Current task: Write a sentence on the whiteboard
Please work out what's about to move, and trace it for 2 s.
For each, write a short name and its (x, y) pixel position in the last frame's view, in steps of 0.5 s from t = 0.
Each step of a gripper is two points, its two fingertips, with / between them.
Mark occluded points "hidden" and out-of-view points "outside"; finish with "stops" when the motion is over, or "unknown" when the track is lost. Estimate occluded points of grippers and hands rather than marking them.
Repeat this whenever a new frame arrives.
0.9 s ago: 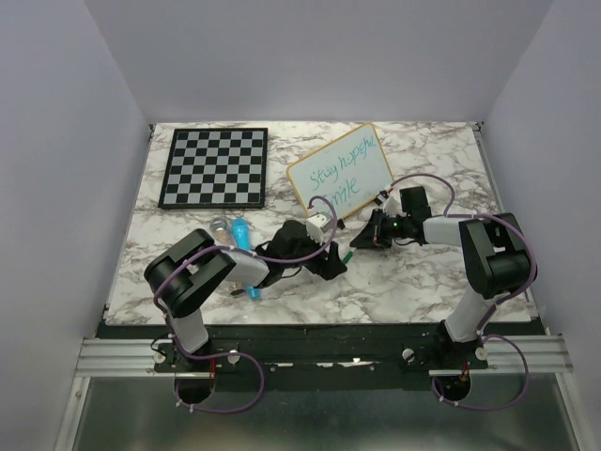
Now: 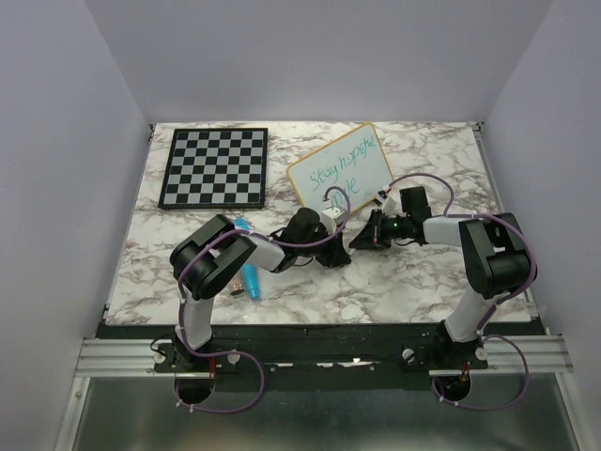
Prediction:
green-capped marker: (351, 249) (348, 250) (343, 246) (356, 245) (372, 246)
robot's left gripper: (349, 260)/(350, 261) (349, 260)/(349, 260) (346, 252)/(346, 252) (348, 235)/(354, 238) (311, 222)/(331, 236)
robot's right gripper: (350, 246)/(351, 246) (347, 248)/(348, 249) (342, 243)/(343, 243) (344, 228)/(346, 228) (381, 239)/(384, 240)

